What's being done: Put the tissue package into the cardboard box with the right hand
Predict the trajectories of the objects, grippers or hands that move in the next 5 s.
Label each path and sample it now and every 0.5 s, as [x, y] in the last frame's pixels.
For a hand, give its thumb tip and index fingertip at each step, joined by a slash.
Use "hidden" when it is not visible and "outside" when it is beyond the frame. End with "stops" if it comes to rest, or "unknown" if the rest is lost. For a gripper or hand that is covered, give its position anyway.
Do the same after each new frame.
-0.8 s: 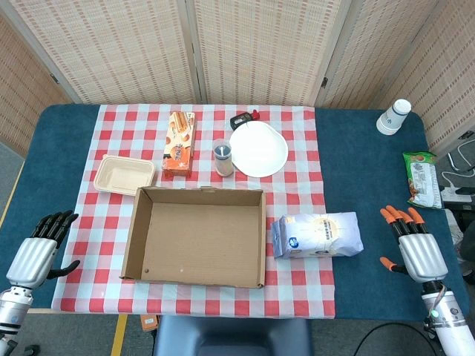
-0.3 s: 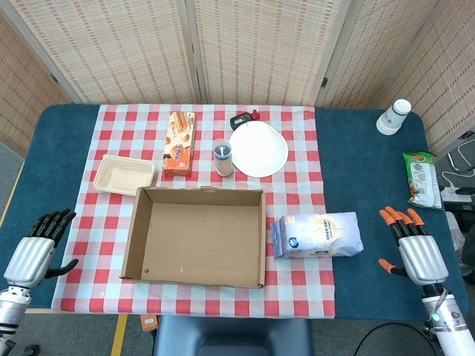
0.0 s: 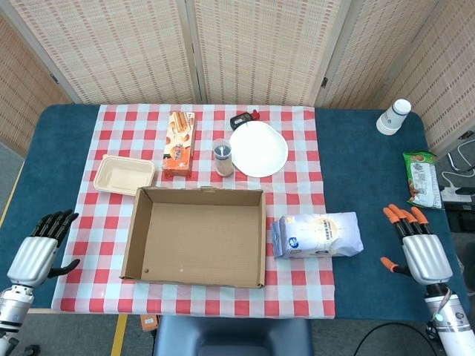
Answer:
white and blue tissue package: [317, 235] [317, 235] [317, 235] [317, 235] [317, 235] [317, 235] [317, 236] [325, 233] [331, 212] [256, 227] [198, 237]
left robot hand: [79, 260]/[78, 214] [79, 262]/[79, 215] [78, 262]/[77, 215] [77, 261]/[74, 214] [76, 261]/[73, 213] [76, 261]/[73, 213] [75, 260]/[72, 213] [76, 260]/[72, 213] [78, 260]/[76, 214] [71, 256]/[67, 209] [65, 252]/[58, 205]
right robot hand: [381, 258]/[384, 209] [376, 264]/[377, 213] [353, 259]/[343, 207] [335, 255]/[319, 205] [325, 256]/[308, 208] [322, 256]/[305, 208] [320, 252]/[308, 216] [327, 250]/[315, 213] [334, 237]/[318, 191] [263, 248]/[243, 205] [206, 256]/[182, 217]

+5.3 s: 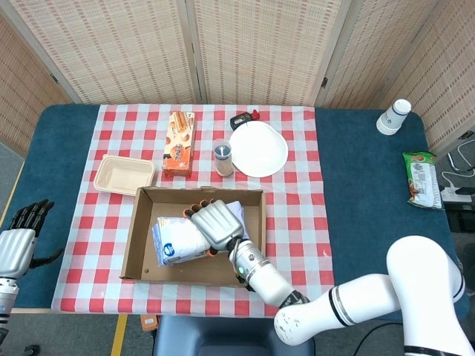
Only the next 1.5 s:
white and blue tissue package: [200, 234] [212, 243] stops
left robot hand: [62, 250]/[53, 202] [62, 249]/[54, 202] [65, 252]/[59, 205] [68, 253]/[62, 207]
right robot hand: [206, 252]/[184, 214] [209, 249]/[178, 200] [287, 222]/[264, 168] [391, 243]/[390, 189]

